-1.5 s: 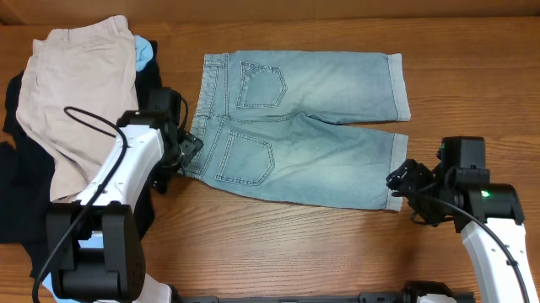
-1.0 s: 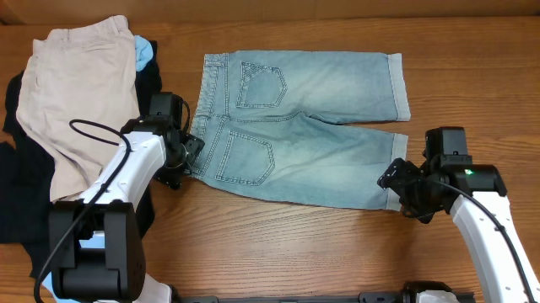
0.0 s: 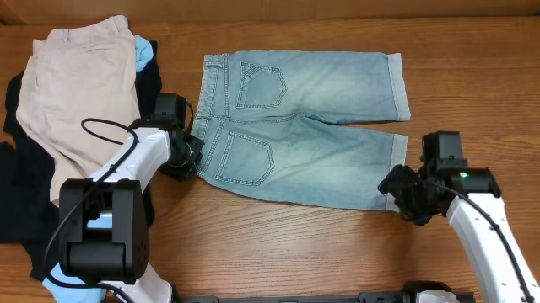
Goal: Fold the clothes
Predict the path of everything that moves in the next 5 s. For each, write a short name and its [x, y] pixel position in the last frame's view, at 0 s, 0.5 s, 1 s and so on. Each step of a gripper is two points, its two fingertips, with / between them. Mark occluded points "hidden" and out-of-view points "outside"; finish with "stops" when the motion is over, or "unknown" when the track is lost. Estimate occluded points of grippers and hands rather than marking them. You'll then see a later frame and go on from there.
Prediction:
light blue denim shorts: [297, 127] [297, 127] [297, 127] [299, 127] [300, 126] [291, 124] [279, 116] [271, 109] [270, 109] [276, 109] [310, 119]
robot's left gripper: [194, 165]/[194, 164] [194, 166]/[194, 165] [194, 167]/[195, 166] [185, 138]/[186, 138] [172, 129]/[173, 129] [181, 127]/[182, 127] [174, 102]/[177, 100] [147, 107]/[181, 85] [144, 111]/[180, 90] [145, 114]/[181, 95] [146, 117]/[182, 98]
robot's right gripper: [379, 189]/[401, 208] [376, 199]/[393, 216] [389, 203]/[389, 204] [421, 157]/[422, 157] [440, 153]/[441, 154] [421, 109]/[422, 109] [382, 68]/[385, 69] [369, 78]/[402, 93] [366, 107]/[389, 115] [370, 114]/[370, 114] [431, 151]/[433, 153]

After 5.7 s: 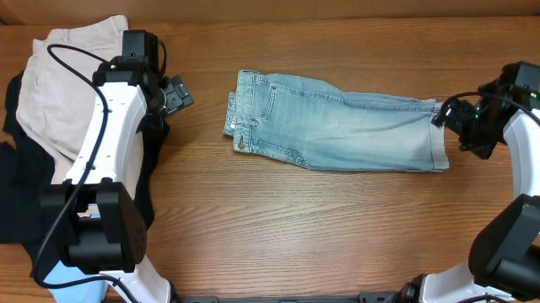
light blue denim shorts: [329, 125] [329, 125] [329, 125] [329, 125] [329, 125] [329, 125] [329, 125] [329, 126] [328, 128] [322, 134] [294, 137]
robot's left gripper: [146, 120]/[182, 101] [148, 114]/[186, 98] [190, 107]/[222, 106] [199, 104]/[229, 103] [218, 103]/[248, 105] [220, 103]/[251, 106] [223, 112]/[254, 113] [228, 113]/[254, 114] [242, 118]/[245, 117] [229, 133]/[230, 133] [207, 110]/[208, 110]
robot's right gripper: [433, 121]/[463, 142] [422, 123]/[453, 139] [393, 120]/[423, 132] [377, 121]/[409, 131] [378, 121]/[409, 130] [378, 121]/[409, 130] [378, 121]/[410, 131] [378, 121]/[410, 130] [379, 120]/[411, 129] [376, 121]/[407, 130] [362, 124]/[392, 132]

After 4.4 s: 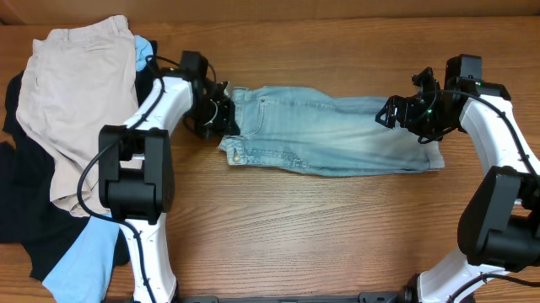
light blue denim shorts: [327, 133] [300, 136] [273, 139] [276, 142] [306, 150] [319, 153] [280, 130] [283, 131] [289, 134] [300, 139] [306, 141]
robot's left gripper: [235, 132]/[236, 132] [211, 112]/[213, 112] [191, 102]/[192, 102] [213, 102]/[214, 102] [267, 110]/[268, 111] [259, 101]/[261, 101] [215, 79]/[216, 79] [223, 80]/[225, 81] [240, 82]/[242, 83] [294, 102]/[295, 103] [320, 119]/[356, 135]
robot's right gripper: [377, 120]/[408, 129] [366, 123]/[397, 131] [353, 132]/[367, 135] [358, 152]/[358, 152] [370, 156]/[370, 156] [371, 158]/[371, 158] [363, 152]/[363, 152] [359, 149]/[359, 149] [361, 157]/[361, 157] stops

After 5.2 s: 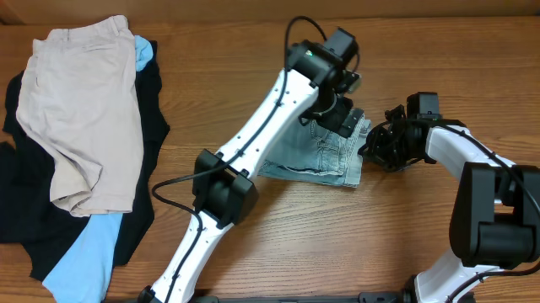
light blue denim shorts: [305, 139] [305, 139] [305, 139] [295, 139] [298, 135] [418, 89] [456, 80] [452, 66] [459, 67] stops
robot's left gripper: [315, 116]/[351, 131] [249, 78]/[288, 82] [246, 79]/[284, 84] [245, 81]/[283, 87] [242, 80]/[280, 87] [242, 80]/[280, 86] [242, 76]/[281, 82] [243, 73]/[282, 78] stops
robot's right gripper: [359, 153]/[364, 155] [347, 150]/[366, 165] [362, 139]/[382, 155] [331, 140]/[347, 145] [347, 133]/[348, 134] [458, 110]/[458, 111] [483, 100]/[483, 101] [484, 84]/[484, 86] [480, 70]/[481, 102] outside [498, 81]/[520, 83]

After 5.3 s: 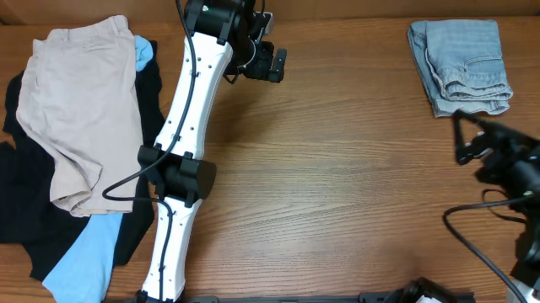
robot's left gripper: [244, 71]/[283, 75] [244, 71]/[283, 75] [244, 71]/[283, 75] [244, 71]/[283, 76] [244, 71]/[283, 75] [244, 71]/[283, 75] [244, 71]/[283, 75] [241, 56]/[282, 66] [144, 5]/[205, 9] [120, 81]/[172, 80] [145, 154]/[190, 155]
robot's right gripper: [451, 116]/[486, 126] [359, 130]/[393, 126] [354, 101]/[390, 101] [353, 147]/[393, 136] [359, 179]/[399, 167] [363, 181]/[404, 168] stops

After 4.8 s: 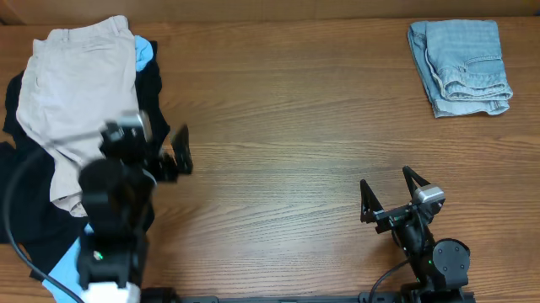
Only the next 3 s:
robot's left gripper: [138, 130]/[185, 131] [146, 169]/[191, 171] [144, 178]/[188, 178] stops

